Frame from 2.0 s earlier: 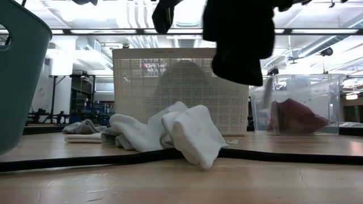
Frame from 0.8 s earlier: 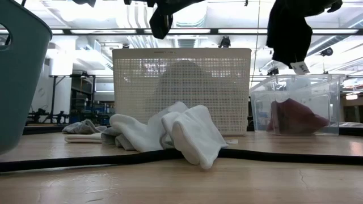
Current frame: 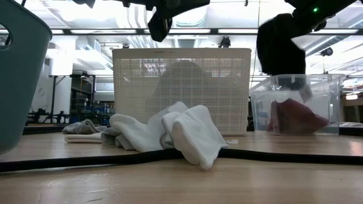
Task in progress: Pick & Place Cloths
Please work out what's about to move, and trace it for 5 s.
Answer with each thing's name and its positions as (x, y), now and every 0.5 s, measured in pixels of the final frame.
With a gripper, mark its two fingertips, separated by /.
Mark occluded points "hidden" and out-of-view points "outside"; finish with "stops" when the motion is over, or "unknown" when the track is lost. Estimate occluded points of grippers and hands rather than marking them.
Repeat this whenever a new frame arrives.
black cloth: (281, 54) (277, 78) (281, 84) (286, 89) (292, 92) (295, 95) (298, 99) stops
robot's left gripper: (208, 1)/outside (200, 28)/(202, 20) (190, 48)/(192, 41) (190, 47)/(193, 40) (190, 47)/(193, 40) (190, 47)/(193, 40) (190, 48)/(193, 40) (188, 56)/(188, 50) (192, 84)/(194, 79) (177, 104)/(180, 97) (178, 120)/(180, 117)
robot's right gripper: (272, 40)/(276, 39) (263, 45)/(275, 44) (273, 49)/(286, 46) (297, 73)/(308, 73) (307, 73)/(314, 76) (293, 55)/(299, 58) (301, 85)/(302, 85) (289, 71)/(289, 71) (286, 62)/(286, 62) (281, 51)/(281, 51) (278, 47)/(278, 47)

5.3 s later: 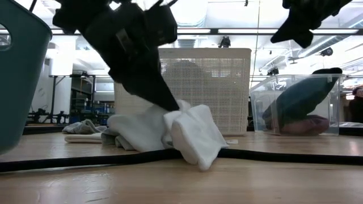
white cloth: (172, 132) (138, 72) hidden hidden hidden hidden hidden hidden hidden hidden hidden
gray cloth with tag: (157, 138) (157, 138) (157, 138) (157, 138) (157, 138) (157, 138) (157, 138) (157, 138) (158, 139) (162, 133) (171, 119)
cream cloth: (128, 139) (128, 139) (128, 139) (128, 139) (128, 139) (128, 139) (128, 139) (128, 139) (128, 139) (131, 138) (140, 136)
robot's left gripper: (180, 104)/(181, 104) (157, 11)/(157, 11) outside outside outside outside (118, 15)/(124, 1) (152, 83)/(160, 81) (145, 127)/(151, 131) (152, 142)/(154, 144) (165, 114)/(166, 114)
robot's right gripper: (272, 42)/(272, 42) (263, 37)/(263, 37) (261, 35)/(261, 36) (260, 34)/(260, 34) (260, 35)/(260, 35) (261, 38)/(261, 38) (261, 40)/(261, 40) stops

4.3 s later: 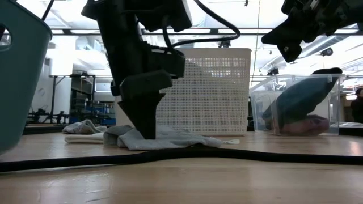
gray cloth with tag: (159, 139) (168, 125) (184, 91) (200, 50) (212, 39) (230, 35) (223, 36) (203, 37) (194, 38) (200, 38) (212, 33)
cream cloth: (128, 139) (136, 137) (163, 134) (193, 136) (192, 141) stops
robot's left gripper: (148, 139)/(153, 144) (154, 138)/(155, 138) (174, 66)/(174, 66) (184, 16)/(185, 15) (197, 6)/(198, 6) (208, 3)/(209, 2) outside outside stops
robot's right gripper: (261, 40)/(261, 40) (262, 41)/(262, 41) (262, 40)/(262, 40) (267, 28)/(267, 28) outside (265, 1)/(256, 8) (244, 1)/(228, 15) (214, 6)/(202, 29) (207, 11)/(198, 29) (208, 9)/(202, 21) (216, 15)/(215, 16)

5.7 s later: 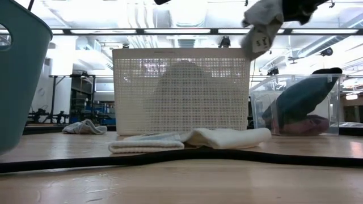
black cloth: (298, 99) (298, 99) (298, 99) (300, 101) (302, 106) (303, 111) stops
gray cloth with tag: (263, 26) (280, 39) (278, 58) (279, 72) (284, 85) (281, 95) stops
cream cloth: (192, 141) (192, 141) (192, 141) (192, 141) (192, 141) (192, 141) (192, 141) (192, 141) (191, 140) (188, 120) (170, 23)
robot's left gripper: outside outside (213, 6)/(217, 1) (204, 32)/(207, 28) (207, 32)/(210, 28) (205, 53)/(209, 50) (205, 78)/(210, 74) (200, 108)/(213, 105) (200, 136)/(213, 137) (204, 128)/(205, 128) (189, 4)/(189, 2)
robot's right gripper: (260, 21)/(260, 22) (281, 33)/(282, 33) (277, 54)/(281, 53) (273, 57)/(287, 56) (292, 71)/(304, 71) (283, 65)/(291, 67) (275, 51)/(280, 55) (273, 51)/(276, 54) (274, 54)/(276, 55) (274, 55)/(275, 56) (264, 30)/(264, 30)

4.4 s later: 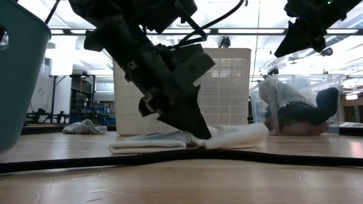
cream cloth: (191, 139) (174, 42) hidden hidden hidden hidden hidden hidden hidden hidden hidden
robot's left gripper: (206, 137)/(207, 137) (197, 27)/(197, 26) outside outside outside outside (67, 26)/(77, 20) (68, 67)/(77, 70) (72, 101)/(83, 102) (71, 125)/(80, 126) (74, 115)/(74, 115)
robot's right gripper: (275, 55)/(275, 56) (263, 35)/(263, 35) (291, 6)/(291, 6) (306, 45)/(306, 45) (306, 52)/(306, 52) (306, 52)/(306, 52) (306, 51)/(306, 51) (303, 42)/(303, 42) (299, 46)/(299, 46) (299, 47)/(299, 47) (300, 52)/(300, 52)

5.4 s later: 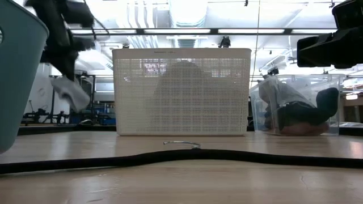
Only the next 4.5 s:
small light gray sock: (71, 93) (64, 56) (57, 19) hidden hidden hidden hidden hidden hidden hidden
robot's left gripper: (69, 76)/(69, 76) (74, 24)/(74, 24) (67, 4)/(67, 4) outside outside outside (114, 13)/(114, 13) (89, 11)/(89, 11) (69, 29)/(68, 29) (70, 28)/(69, 27)
robot's right gripper: (300, 53)/(300, 53) (300, 54)/(300, 54) (301, 59)/(301, 59) (301, 59)/(301, 59) (301, 58)/(301, 58) (301, 58)/(301, 58) (299, 49)/(299, 49) (299, 26)/(299, 26) (306, 23)/(306, 23) (309, 37)/(309, 37)

